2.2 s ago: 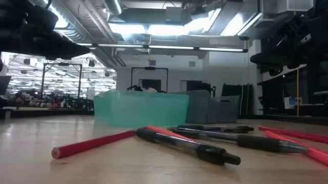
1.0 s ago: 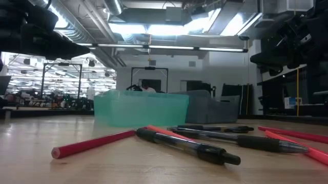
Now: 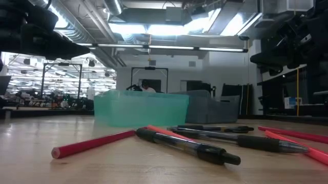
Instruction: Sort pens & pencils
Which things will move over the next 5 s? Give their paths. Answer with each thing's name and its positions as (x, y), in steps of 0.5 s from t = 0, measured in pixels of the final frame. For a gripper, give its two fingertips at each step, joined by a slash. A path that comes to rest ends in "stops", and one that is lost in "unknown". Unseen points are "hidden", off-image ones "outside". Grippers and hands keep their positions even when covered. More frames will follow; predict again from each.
robot's left gripper: (89, 51)/(88, 51) (89, 51)/(88, 51) (89, 51)/(88, 51) (90, 36)/(89, 34) (87, 25)/(86, 23) outside outside (80, 9)/(79, 6) (80, 9)/(79, 6) (78, 6)/(76, 3) (78, 4)/(77, 1)
robot's right gripper: (251, 61)/(250, 62) (251, 61)/(250, 62) (257, 51)/(256, 52) (266, 36)/(263, 38) (282, 5)/(279, 8) outside outside (317, 51)/(317, 52) (312, 73)/(311, 73) (324, 82)/(319, 83) (311, 85)/(307, 85)

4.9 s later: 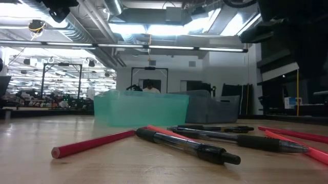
robot's left gripper: (78, 4)/(77, 1) (78, 4)/(77, 1) (79, 5)/(79, 2) (84, 8)/(83, 4) (83, 8)/(83, 5) (83, 8)/(83, 4) (83, 8)/(83, 5) (83, 8)/(83, 5) (83, 8)/(83, 5) (83, 8)/(82, 5) (78, 2)/outside
robot's right gripper: (313, 84)/(308, 84) outside outside outside outside outside outside outside outside outside (263, 94)/(259, 93)

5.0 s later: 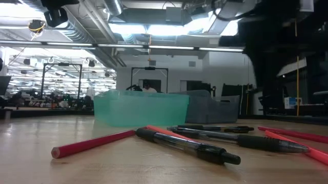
black retractable pen: (264, 89) (242, 87) (220, 85) (203, 87) (203, 101) hidden hidden hidden hidden hidden hidden
robot's left gripper: (78, 2)/outside outside (76, 1)/outside (76, 2)/outside (74, 6)/(72, 2) (72, 8)/(71, 4) (73, 8)/(71, 4) (72, 8)/(71, 4) (73, 9)/(72, 5) (69, 15)/(68, 11) (68, 15)/(67, 11)
robot's right gripper: (263, 94)/(259, 93) (226, 56)/(224, 56) (207, 63)/(206, 62) (201, 92)/(200, 91) (202, 105)/(200, 105) (206, 103)/(202, 102) (218, 55)/(212, 61) (206, 80)/(201, 84) (203, 99)/(202, 101) (213, 124)/(209, 125) (213, 126)/(209, 126)

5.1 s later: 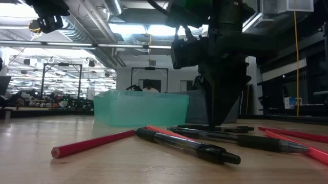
black retractable pen: (212, 129) (218, 129) (214, 128) (221, 125) (227, 122) (223, 104) (217, 81) (211, 69) (209, 91) (213, 100) (213, 101)
bright orange-red pencil: (302, 147) (302, 147) (302, 147) (305, 148) (308, 149) stops
robot's left gripper: (68, 15)/(67, 11) (68, 15)/(67, 11) (68, 15)/(67, 11) (68, 15)/(67, 11) (68, 15)/(67, 11) (68, 15)/(67, 11) (67, 22)/(66, 18) (66, 27)/(65, 24) (66, 27)/(65, 24) (68, 29)/(67, 26) (69, 29)/(68, 26)
robot's right gripper: (213, 130)/(209, 129) (211, 137)/(206, 136) (210, 137)/(208, 137) (212, 138)/(211, 138) (226, 133)/(225, 133) (230, 98)/(229, 98) (217, 57)/(216, 56) (210, 74)/(210, 74) (206, 96)/(206, 95) (208, 104)/(208, 104) (207, 104)/(206, 103)

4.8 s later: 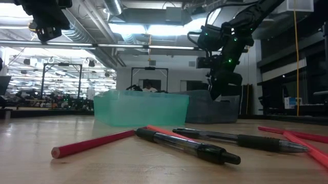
black retractable pen: (242, 141) (242, 141) (242, 141) (242, 141) (242, 141) (242, 141) (242, 141) (242, 141) (243, 141) (247, 140) (248, 140)
robot's left gripper: (69, 29)/(68, 26) (69, 29)/(68, 26) (69, 29)/(68, 26) (68, 29)/(67, 26) (49, 44)/(49, 41) (46, 43)/(45, 40) (45, 44)/(44, 41) (40, 47)/(39, 44) stops
robot's right gripper: (207, 104)/(206, 103) (206, 104)/(205, 103) (203, 79)/(202, 80) (214, 64)/(213, 71) (200, 93)/(202, 100) (208, 72)/(213, 79) (212, 109)/(221, 115) (225, 130)/(234, 132) (226, 134)/(235, 136) (227, 149)/(235, 149) (228, 152)/(235, 152)

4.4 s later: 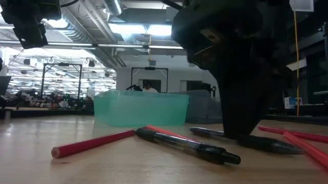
black retractable pen: (247, 141) (248, 140) (249, 139) (250, 139) (249, 137) (235, 101) (221, 71) (209, 69) (201, 72) (204, 81) (204, 88)
bright orange-red pencil: (309, 149) (306, 147) (303, 146) (299, 144) (293, 142) stops
robot's left gripper: (40, 47)/(39, 44) (40, 47)/(39, 44) (40, 47)/(39, 44) (40, 47)/(39, 44) (41, 47)/(40, 44) (42, 47)/(40, 45) (42, 47)/(41, 45) (42, 47)/(41, 45) (35, 51)/(34, 49) (41, 48)/(40, 45) (42, 47)/(41, 45)
robot's right gripper: (226, 145)/(234, 145) (227, 151)/(235, 151) (237, 153)/(241, 153) (241, 157)/(244, 156) (232, 154)/(235, 153) (212, 113)/(214, 113) (222, 73)/(223, 73) (208, 74)/(208, 73) (207, 71)/(207, 70) (220, 81)/(220, 80) (207, 91)/(206, 90)

